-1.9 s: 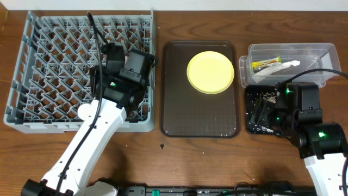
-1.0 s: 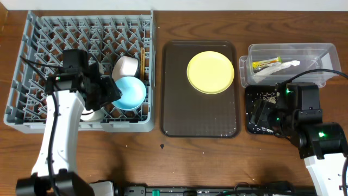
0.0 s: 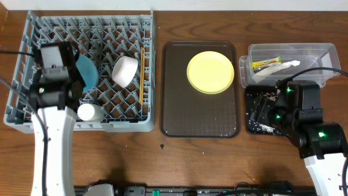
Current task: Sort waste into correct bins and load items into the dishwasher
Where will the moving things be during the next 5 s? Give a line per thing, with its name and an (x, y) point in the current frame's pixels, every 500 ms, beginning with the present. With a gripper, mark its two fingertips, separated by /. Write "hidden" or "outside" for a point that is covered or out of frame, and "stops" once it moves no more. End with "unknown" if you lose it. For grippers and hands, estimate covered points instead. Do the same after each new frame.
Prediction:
light blue bowl: (84, 72) hidden (69, 69) (71, 69) (71, 69) (73, 69) (77, 67) (71, 68) (75, 71) (84, 71) (91, 73)
robot's left gripper: (55, 79)/(56, 78) (51, 72)/(52, 72) (61, 65)/(61, 65) (63, 67)/(64, 67) (64, 68)/(65, 68) (65, 68)/(66, 68) (69, 62)/(69, 62) (63, 63)/(63, 63) (70, 66)/(71, 66) (80, 62)/(83, 63) (80, 57)/(90, 61)

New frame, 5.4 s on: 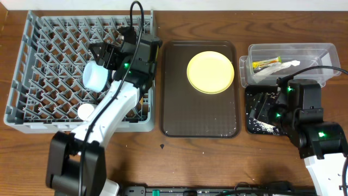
yellow plate: (210, 72) (210, 72) (210, 72) (210, 72) (209, 74) (202, 83) (201, 89) (194, 91) (156, 84) (92, 67) (70, 60)
robot's left gripper: (91, 47)/(105, 51) (160, 62)/(174, 70) (186, 80)/(200, 80) (179, 81)/(199, 80) (170, 94)/(191, 95) (168, 97)/(190, 99) (155, 91)/(179, 89) (169, 89)/(185, 88) (152, 94)/(155, 94) (72, 70)/(76, 70) (57, 58)/(60, 59)
robot's right gripper: (248, 101)/(265, 108) (248, 103)/(266, 109) (248, 103)/(265, 110) (237, 92)/(247, 96) (212, 88)/(223, 94) (221, 96)/(221, 96) (228, 84)/(228, 84) (219, 83)/(219, 83) (214, 89)/(225, 87) stops

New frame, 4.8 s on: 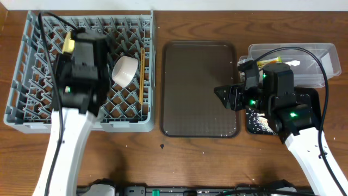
yellow plate: (70, 60) hidden hidden hidden (72, 77) stops
robot's left gripper: (61, 58)/(64, 59) (60, 65)/(63, 66) (58, 62)/(78, 69) (47, 58)/(78, 61) (69, 85)/(105, 88) (67, 89)/(104, 92) stops
robot's right gripper: (215, 90)/(228, 87) (215, 88)/(228, 86) (215, 88)/(228, 86) (215, 90)/(228, 87) (222, 87)/(247, 79) (226, 93)/(252, 84) (237, 108)/(267, 92) (243, 117)/(273, 106) (241, 118)/(270, 108) stops

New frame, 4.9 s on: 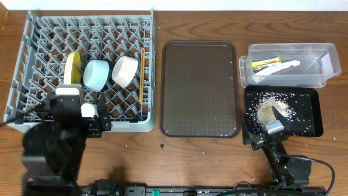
robot's left gripper: (66, 92)/(104, 93) (83, 105)/(114, 103) (89, 108)/(118, 106) (91, 111)/(118, 108) stops

